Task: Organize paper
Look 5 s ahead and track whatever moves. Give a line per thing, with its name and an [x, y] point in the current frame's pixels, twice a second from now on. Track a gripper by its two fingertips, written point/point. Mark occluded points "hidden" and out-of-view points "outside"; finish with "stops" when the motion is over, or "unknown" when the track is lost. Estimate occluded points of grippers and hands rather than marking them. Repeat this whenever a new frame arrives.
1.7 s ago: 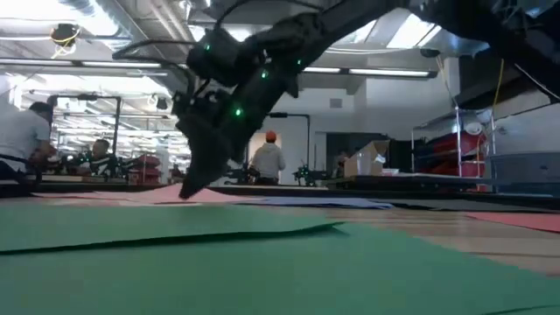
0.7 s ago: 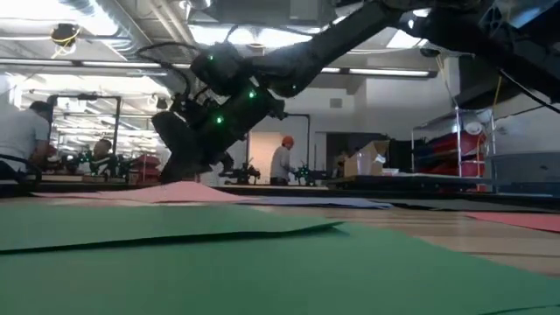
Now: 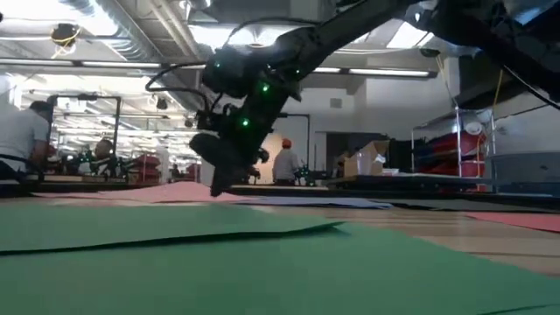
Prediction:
pink paper sheet: [175, 193] [175, 193] [174, 194] [168, 196] [170, 195] [169, 195] [167, 196] [165, 197] stops
left gripper: outside outside [94, 165]/[90, 163] [99, 185]/[96, 183] [104, 197]/[100, 196] [118, 206]/[114, 204] [116, 203]/[112, 201] [113, 200]/[110, 198] [103, 203]/[98, 201] [103, 190]/[99, 188] [109, 181]/[105, 179]
right gripper: [213, 196]/[216, 196] [207, 195]/[211, 194] [199, 195]/[203, 194] [187, 192]/[191, 192] [203, 163]/[206, 163] [223, 182]/[227, 182] [191, 198]/[196, 198] [159, 213]/[165, 213] [151, 216]/[156, 216] [148, 216]/[154, 217] [146, 216]/[151, 217]

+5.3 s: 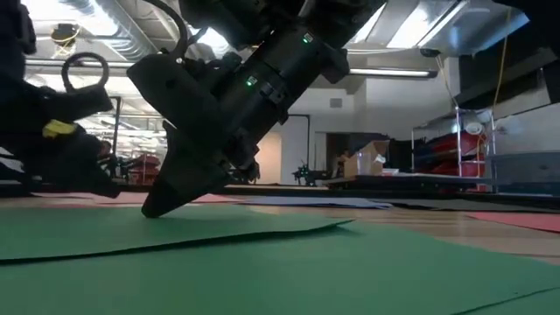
pink paper sheet: [161, 197] [157, 197] [150, 197] [150, 197] [150, 197] [146, 197] [145, 197] [144, 197] [143, 197] [143, 197] [135, 198]
red paper sheet: [89, 205] [87, 204] [82, 204] [82, 204] [81, 204] [66, 204] [66, 204] [72, 204] [77, 204] [77, 204] [63, 205]
left gripper: [117, 197]/[114, 195] [112, 202]/[108, 200] [77, 192]/[73, 191] [95, 200]/[91, 199] [101, 203]/[97, 202] [80, 202]/[76, 201] [84, 202]/[80, 201] [93, 202]/[89, 201] [99, 201]/[94, 200] [96, 202]/[92, 201] [73, 202]/[68, 201]
right gripper: [146, 216]/[151, 217] [143, 216]/[149, 217] [141, 216]/[146, 217] [138, 216]/[143, 217] [136, 216]/[141, 217] stops

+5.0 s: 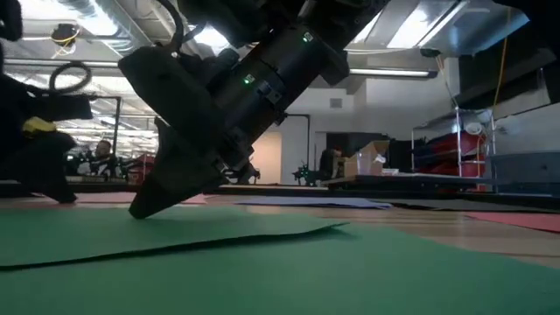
pink paper sheet: [135, 198] [119, 199] [112, 199] [112, 199] [111, 199] [107, 199] [105, 199] [105, 199] [119, 199] [123, 199] [124, 199]
red paper sheet: [63, 205] [42, 206] [35, 207] [35, 207] [34, 207] [32, 207] [30, 207] [30, 207] [35, 206] stops
left gripper: [73, 202]/[68, 201] [34, 203]/[29, 202] [30, 195]/[24, 194] [15, 200]/[10, 199] [5, 206]/[1, 205] [5, 206]/[1, 205] [1, 205]/[0, 204] [0, 203]/[0, 202] [15, 201]/[10, 200] [38, 192]/[32, 192] [63, 174]/[58, 173]
right gripper: [133, 217]/[138, 218] [123, 185]/[128, 186] [123, 179]/[129, 181] [152, 181]/[157, 182] [155, 192]/[159, 193] [145, 203]/[149, 204] [141, 205]/[145, 206] [138, 206]/[142, 206] [135, 206]/[140, 207] [144, 205]/[149, 206] [150, 204]/[155, 205]

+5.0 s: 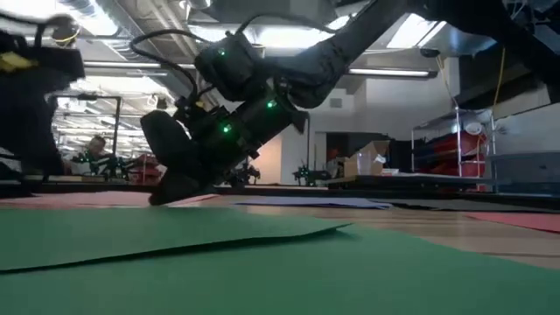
left gripper: [63, 174]/[58, 173] [71, 86]/[66, 86] [41, 129]/[37, 127] [41, 183]/[36, 182] [47, 203]/[42, 202] [42, 203]/[37, 202] [51, 202]/[46, 202] [75, 199]/[70, 198] [92, 196]/[87, 195] [117, 201]/[112, 200] [119, 201]/[115, 200]
right gripper: [150, 204]/[155, 205] [156, 195]/[160, 196] [155, 201]/[159, 202] [152, 191]/[157, 192] [170, 113]/[174, 115] [184, 52]/[188, 54] [183, 47]/[188, 49] stops

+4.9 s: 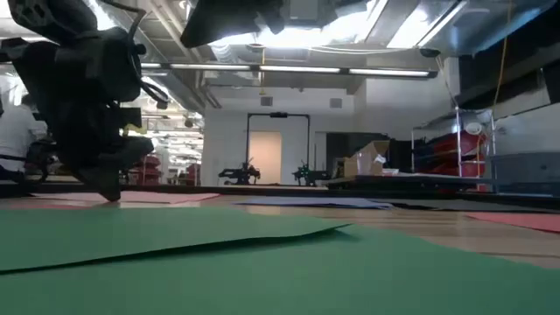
left gripper: [117, 201]/[113, 200] [128, 201]/[123, 200] [121, 200]/[117, 199] [115, 199]/[111, 198] [109, 196]/[105, 195] [103, 192]/[98, 191] [96, 188]/[92, 187] [93, 159]/[90, 157] [92, 125]/[88, 125] [91, 111]/[87, 112] [91, 111]/[87, 112]

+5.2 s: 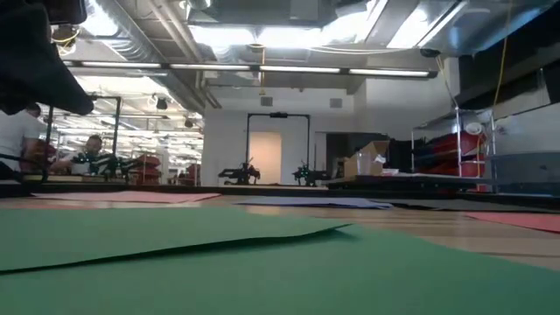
curled green paper sheet: [136, 231] [136, 231] [136, 231] [136, 231] [136, 231] [136, 231] [136, 231] [136, 231] [136, 231] [126, 229] [114, 226]
flat green paper sheet: [255, 272] [255, 272] [255, 272] [255, 272] [255, 272] [255, 272] [255, 272] [255, 272] [255, 272] [233, 267] [206, 261]
left gripper: [91, 111]/[87, 112] [91, 111]/[87, 112] [91, 111]/[87, 112] [91, 111]/[87, 112] [91, 111]/[87, 112] [86, 119]/[82, 119] [75, 137]/[70, 138] [64, 156]/[59, 156] [52, 178]/[47, 177] [46, 189]/[41, 188] [46, 189]/[41, 188]
right gripper: outside outside outside outside outside outside outside [440, 119]/[447, 119] outside outside [555, 255]/[558, 256]

